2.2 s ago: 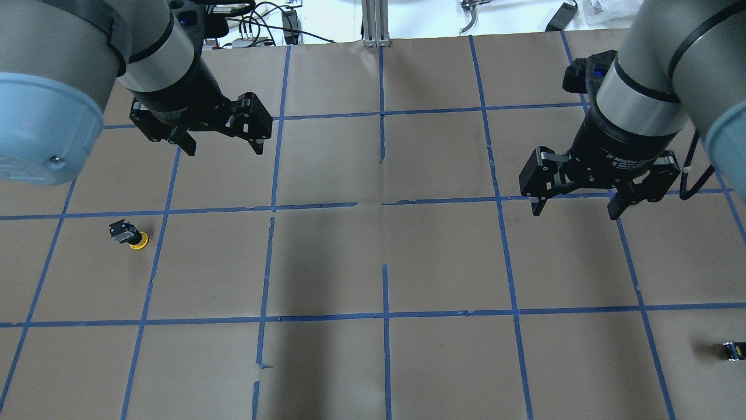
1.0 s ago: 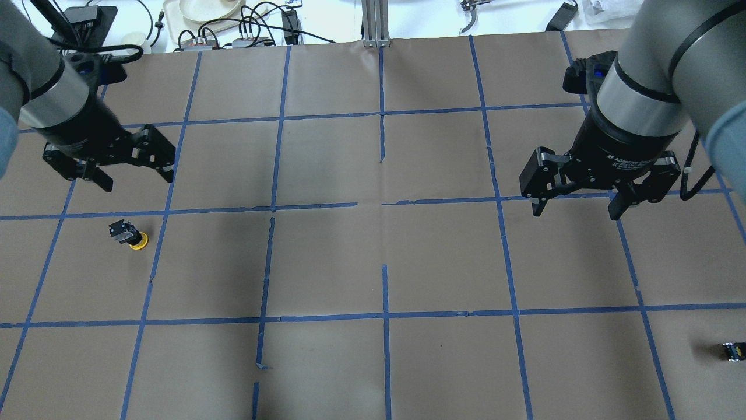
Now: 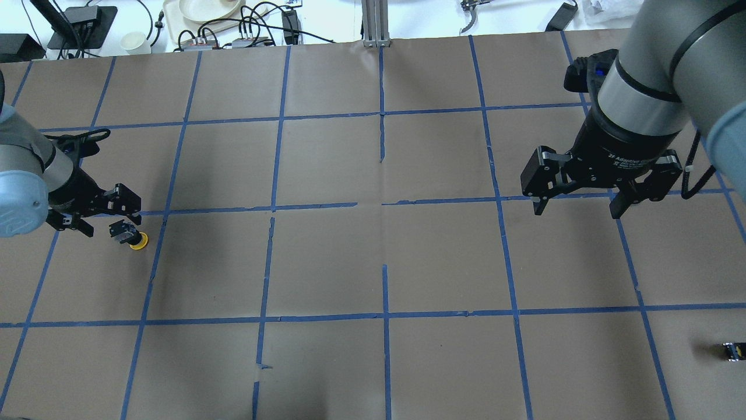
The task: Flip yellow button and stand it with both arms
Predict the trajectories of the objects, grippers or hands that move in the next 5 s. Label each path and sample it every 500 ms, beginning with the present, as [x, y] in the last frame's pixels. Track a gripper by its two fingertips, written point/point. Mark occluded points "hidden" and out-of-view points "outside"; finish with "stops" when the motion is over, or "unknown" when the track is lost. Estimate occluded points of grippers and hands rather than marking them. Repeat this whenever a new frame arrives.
yellow push button: [129, 236] [129, 236] [129, 236] [132, 232] [187, 219] [258, 203] [331, 173] [413, 127] [431, 102] [434, 97] [436, 97]
robot's left gripper: [95, 232]/[139, 221] [93, 243]/[133, 231] [111, 238]/[138, 228] [118, 234]/[135, 228] [153, 215]/[169, 208] [239, 206]/[247, 193] [317, 185]/[319, 167] [401, 145]/[394, 121] [420, 120]/[408, 95] stops
robot's right gripper: [539, 209]/[609, 212] [539, 209]/[609, 213] [542, 210]/[613, 213] [543, 211]/[613, 214] [541, 214]/[612, 218] [541, 209]/[611, 215] [543, 179]/[606, 201] [495, 133]/[541, 179] [492, 88]/[533, 143] [483, 53]/[519, 117] [460, 46]/[492, 111]

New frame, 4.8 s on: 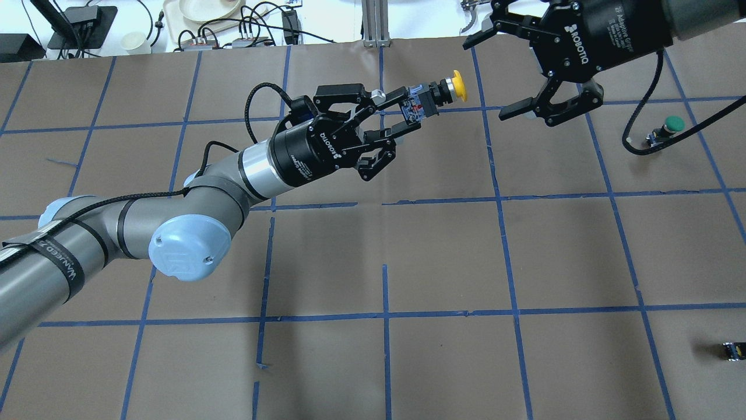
yellow push button: [434, 97] [440, 98] [441, 98] [443, 98] [443, 98] [446, 94] [505, 84] [558, 114] [635, 156] [676, 182] [692, 193]
robot's left gripper: [421, 118]/[409, 93] [427, 119]/[415, 94] [429, 120]/[418, 95] [429, 120]/[418, 95] [429, 120]/[418, 95] [431, 123]/[407, 63] [434, 104]/[436, 28] [384, 74]/[417, 7] [326, 64]/[373, 14] [238, 93]/[300, 74] [192, 121]/[257, 119]
robot's right gripper: [467, 48]/[500, 113] [443, 46]/[475, 109] [445, 43]/[474, 103] [448, 61]/[475, 112] [449, 75]/[464, 104] [450, 73]/[465, 102] [506, 61]/[519, 88] [560, 88]/[578, 107] [627, 134]/[648, 141] [680, 172]/[702, 175] [687, 178]/[710, 181]

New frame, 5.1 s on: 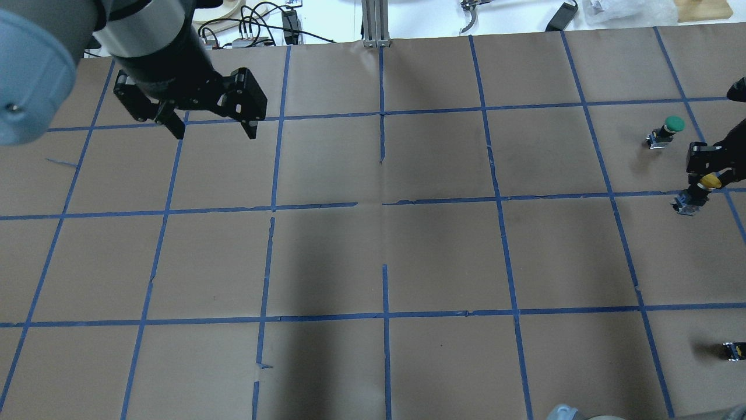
yellow push button: [696, 195] [700, 202] [693, 216] [702, 226] stops
robot's left gripper: [185, 136]/[250, 135] [163, 153]/[227, 149] [162, 152]/[226, 147] stops
robot's right gripper: [691, 179]/[715, 183] [698, 186]/[721, 191] [689, 201]/[713, 204] [701, 212]/[726, 214] [696, 211]/[720, 214] [691, 211]/[718, 214] [677, 214]/[730, 220] [678, 195]/[734, 199] [644, 177]/[702, 177] [554, 166]/[617, 166] [527, 175]/[593, 176]

